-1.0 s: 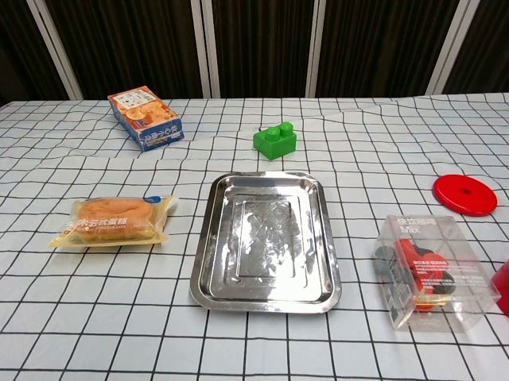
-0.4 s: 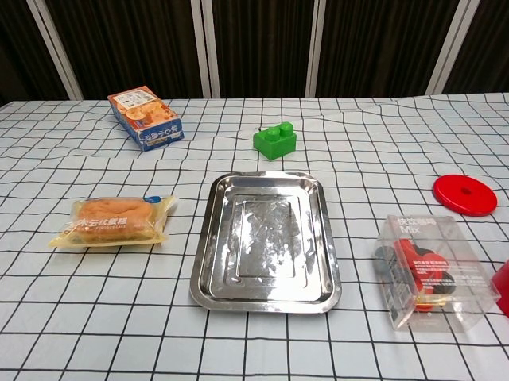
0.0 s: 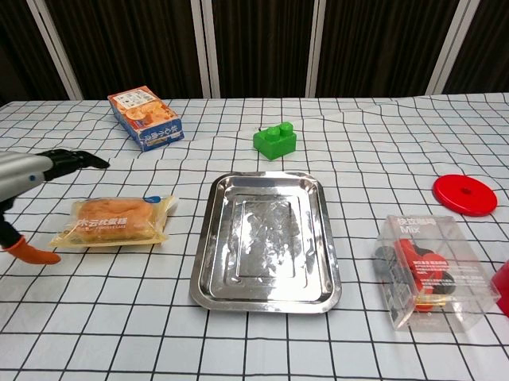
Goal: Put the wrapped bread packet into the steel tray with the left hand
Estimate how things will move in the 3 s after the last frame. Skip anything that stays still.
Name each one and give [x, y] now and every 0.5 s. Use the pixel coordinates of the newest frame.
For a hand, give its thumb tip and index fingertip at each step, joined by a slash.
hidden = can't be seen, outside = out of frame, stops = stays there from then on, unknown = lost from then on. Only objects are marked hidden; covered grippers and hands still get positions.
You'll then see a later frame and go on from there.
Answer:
wrapped bread packet: [115, 221] [115, 221] [104, 227] [184, 208] [257, 223] [257, 234] [257, 234]
left robot hand: [59, 259]/[109, 165] [107, 260]/[152, 179] [118, 240]/[141, 195] [196, 223]/[220, 176] [256, 237]/[295, 171] [240, 245]/[300, 148] outside

